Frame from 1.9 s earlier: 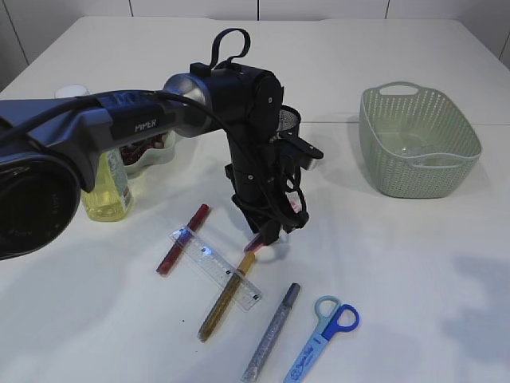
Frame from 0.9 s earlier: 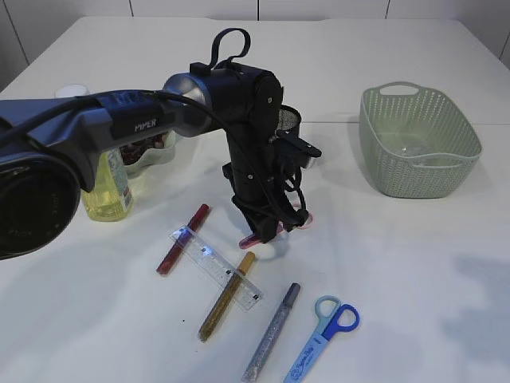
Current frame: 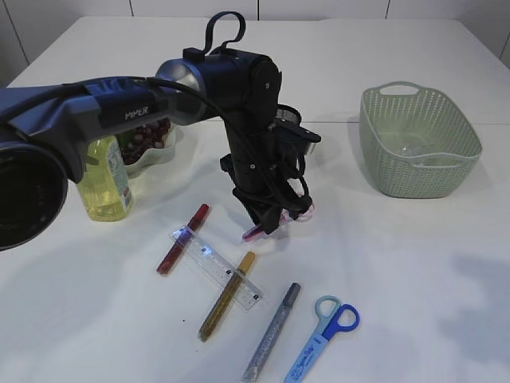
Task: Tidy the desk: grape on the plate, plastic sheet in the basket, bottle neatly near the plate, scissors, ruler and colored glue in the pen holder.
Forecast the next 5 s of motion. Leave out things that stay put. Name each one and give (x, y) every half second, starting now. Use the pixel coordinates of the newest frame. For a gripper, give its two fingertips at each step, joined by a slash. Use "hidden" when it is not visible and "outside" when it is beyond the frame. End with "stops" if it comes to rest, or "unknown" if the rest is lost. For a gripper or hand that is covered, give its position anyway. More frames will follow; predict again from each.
pink scissors: (282, 219) (289, 206) (298, 186) (311, 160) (323, 138) (338, 121) (362, 122) (375, 126) (378, 125) stops
robot's left gripper: (265, 222)/(271, 227) (271, 212)/(278, 217) (280, 193)/(287, 197) (293, 170)/(302, 174) (303, 151)/(312, 154) (316, 136)/(327, 137) (341, 139)/(352, 140) (350, 142)/(361, 143) (357, 136)/(369, 137) stops
robot's right gripper: outside outside outside (493, 183)/outside (431, 117)/(461, 145) (402, 71)/(422, 101) (381, 86)/(400, 114) (379, 82)/(398, 109) (379, 82)/(398, 109) (382, 86)/(396, 105) (384, 88)/(393, 103)

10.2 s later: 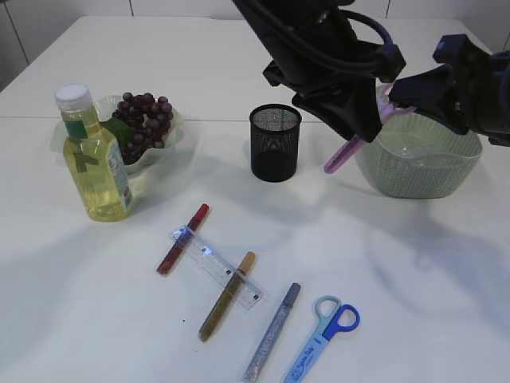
pink scissors: (372, 124) (377, 92) (372, 76) (341, 66) (311, 56) (292, 57) (288, 72) (280, 101) (281, 133) stops
robot's left gripper: (360, 133)/(375, 134) (312, 101)/(326, 104) (264, 88)/(279, 91) (238, 79)/(253, 83) (215, 72)/(230, 76) (206, 69)/(221, 73) (205, 69)/(221, 73) (205, 69)/(221, 73) (205, 69)/(220, 73) (203, 68)/(219, 73) (201, 39)/(218, 42)
robot's right gripper: (392, 96)/(395, 100) (395, 64)/(399, 68) (390, 43)/(394, 46) (365, 24)/(369, 25) (316, 25)/(321, 26) (293, 29)/(297, 29) (289, 43)/(293, 43) (276, 60)/(282, 59) (276, 61)/(285, 59) (271, 84)/(283, 82) (318, 137)/(332, 136)

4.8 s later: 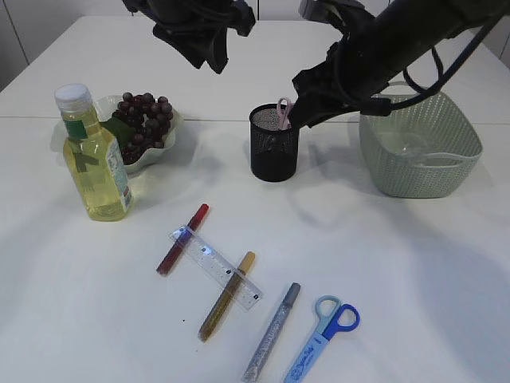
robot's left gripper: (206, 63)/(222, 67) outside/(213, 1) outside outside outside stops
robot's right gripper: (288, 120)/(301, 119) (340, 141)/(370, 140) (345, 129)/(383, 132) (372, 149)/(423, 159) (391, 231)/(454, 247) (340, 256)/(393, 279) (318, 281)/(366, 303) (309, 310)/(357, 330) (299, 319)/(346, 339) (299, 329)/(345, 348) (296, 324)/(341, 343)

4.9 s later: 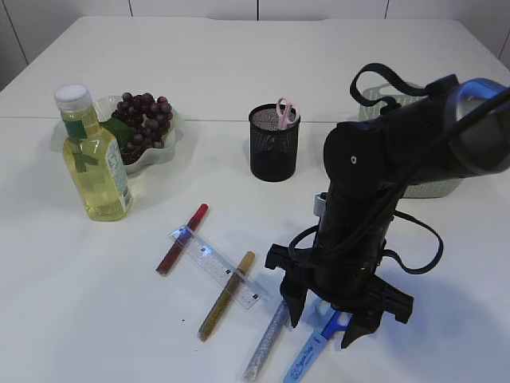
blue scissors: (321, 337) (321, 337) (321, 337) (321, 337) (321, 337) (321, 337) (322, 336) (323, 335) (325, 335) (328, 333) (332, 306)
robot's right gripper: (296, 324)/(341, 343) (298, 329)/(343, 347) (300, 329)/(345, 347) (297, 335)/(342, 353) (299, 334)/(344, 351) (300, 337)/(344, 354) (305, 337)/(336, 349) (310, 337)/(330, 344) (315, 332)/(334, 335) (315, 334)/(334, 333) (318, 302)/(335, 297)

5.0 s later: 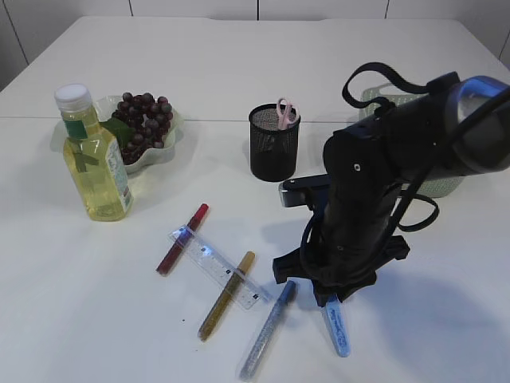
blue scissors: (332, 306) (333, 298) (334, 291) (335, 286) (335, 290) (340, 296) (347, 311) stops
robot's right gripper: (318, 302)/(335, 297) (316, 290)/(333, 285) (321, 282)/(338, 277) (320, 281)/(337, 276) (321, 285)/(338, 280) (327, 295)/(344, 290) (332, 307)/(349, 302) (332, 308)/(349, 303) (330, 307)/(348, 302) (332, 307)/(350, 302) (335, 311)/(353, 305)

